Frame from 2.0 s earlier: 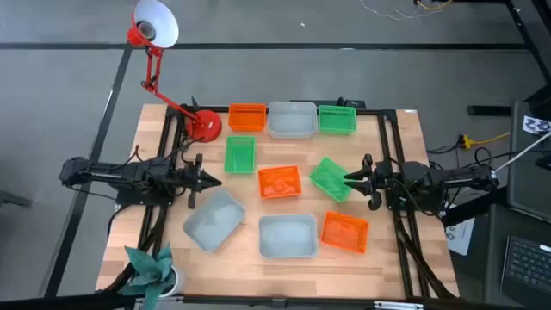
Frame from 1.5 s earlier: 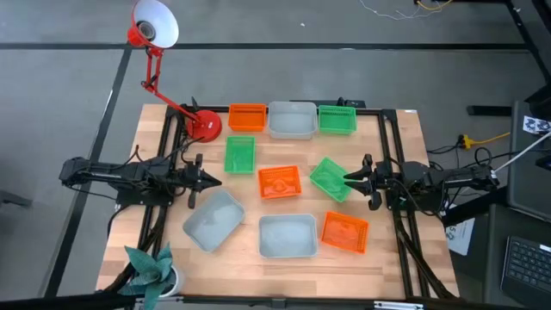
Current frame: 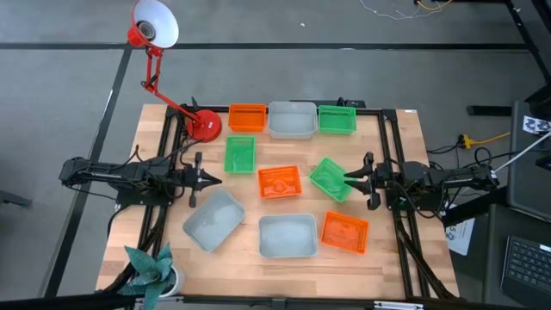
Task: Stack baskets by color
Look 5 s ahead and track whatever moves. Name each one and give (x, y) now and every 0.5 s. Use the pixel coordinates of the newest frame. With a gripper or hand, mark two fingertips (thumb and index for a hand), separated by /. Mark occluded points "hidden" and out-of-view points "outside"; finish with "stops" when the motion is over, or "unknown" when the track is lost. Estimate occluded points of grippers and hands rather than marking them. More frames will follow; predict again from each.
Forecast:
robot's left gripper: (222, 182)/(222, 182) (222, 182)/(222, 182) (220, 169)/(220, 169) stops
robot's right gripper: (344, 181)/(344, 175) (348, 169)/(348, 164) (355, 172)/(354, 166) (358, 177)/(355, 171) (353, 168)/(352, 162) (344, 152)/(346, 148) (341, 148)/(344, 144) (340, 155)/(344, 150) (339, 161)/(342, 156) (339, 171)/(342, 166) (339, 171)/(341, 166)

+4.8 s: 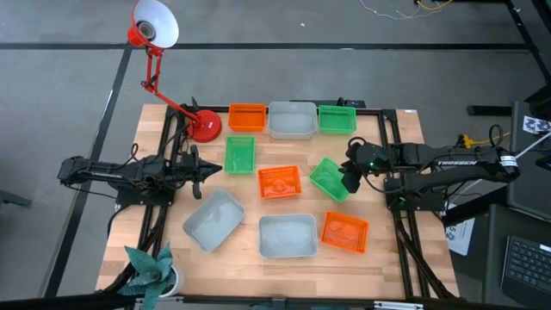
green plastic basket: (333, 179) (333, 179) (333, 179) (333, 179) (332, 167) (334, 148) (342, 126) (349, 103) (346, 104) (341, 110) (339, 114)
hand on the right: outside outside outside outside outside outside outside (400, 279)/(405, 269) (392, 275)/(396, 265) (386, 276)/(390, 265) (384, 278)/(388, 267)
robot's right gripper: (339, 171)/(341, 166) (339, 171)/(341, 166) (340, 170)/(345, 162) (338, 169)/(343, 162) (336, 170)/(337, 169) (340, 106)/(340, 106) (345, 74)/(345, 74) (348, 89)/(348, 89) (342, 96)/(342, 96) (336, 101)/(336, 101) (338, 106)/(338, 105)

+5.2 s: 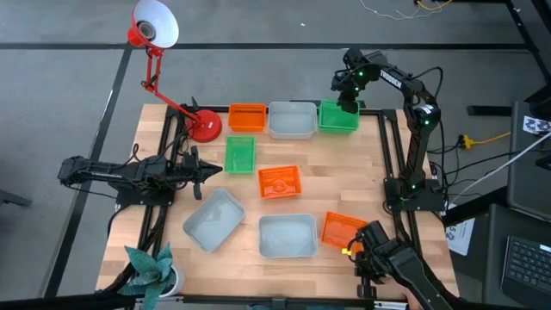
robot's right gripper: (337, 106)/(337, 105) (335, 106)/(335, 105) (335, 106)/(335, 105) (339, 105)/(339, 104) (339, 106)/(339, 104) (339, 105)/(339, 102) (322, 117)/(320, 115) (321, 158)/(319, 156) (323, 183)/(321, 181) (330, 195)/(328, 193) (353, 221)/(351, 217)

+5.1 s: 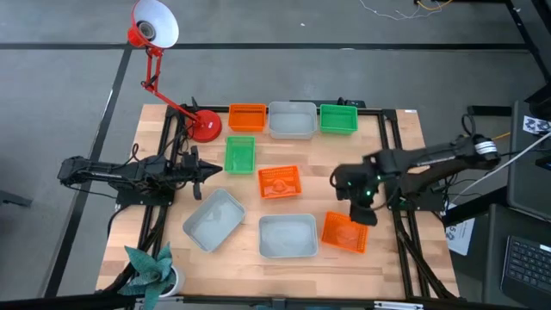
gray plastic basket: (288, 236) (288, 236) (288, 236) (288, 236) (289, 235) (289, 222) (276, 128) (289, 106) (296, 102) (299, 110) (300, 117)
robot's right gripper: (352, 221)/(351, 218) (323, 208)/(323, 203) (301, 213)/(301, 208) (294, 216)/(294, 211) (296, 219)/(296, 215) (291, 203)/(291, 203) (282, 103)/(282, 103) (302, 82)/(302, 82) (303, 94)/(303, 94) (304, 98)/(304, 97) (303, 100)/(303, 96)

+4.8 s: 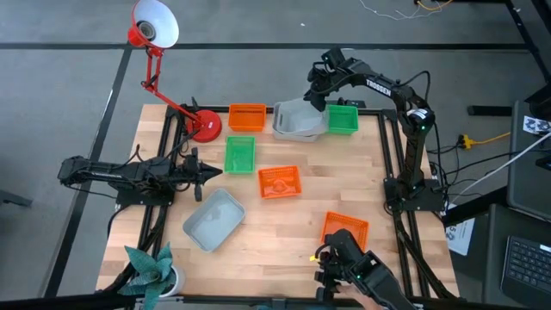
gray plastic basket: (300, 117) (300, 117) (300, 117) (300, 117) (301, 117) (302, 117) (298, 119) (294, 121) (290, 122) (291, 126) (292, 128)
hand on the right: (337, 288)/(346, 276) (325, 290)/(334, 281) outside outside outside outside outside outside outside outside outside
robot's right gripper: (304, 100)/(304, 97) (289, 94)/(289, 91) (318, 88)/(321, 85) (321, 102)/(324, 99) (320, 101)/(324, 99) (322, 105)/(326, 103) (320, 103)/(320, 103) (312, 103)/(312, 103) (311, 103)/(311, 103) (312, 107)/(312, 107) (311, 111)/(311, 111)

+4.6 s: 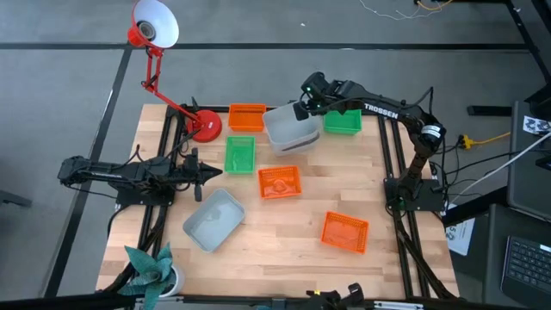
gray plastic basket: (294, 133) (294, 132) (294, 132) (294, 132) (294, 132) (294, 127) (295, 122) stops
robot's right gripper: (312, 108)/(312, 108) (313, 112)/(313, 112) (312, 112)/(314, 111) (299, 123)/(302, 121) (283, 159)/(283, 155) (278, 162)/(279, 158) (279, 144)/(280, 141) (284, 136)/(285, 133) (286, 143)/(287, 140) (319, 188)/(319, 185) (340, 221)/(341, 217)

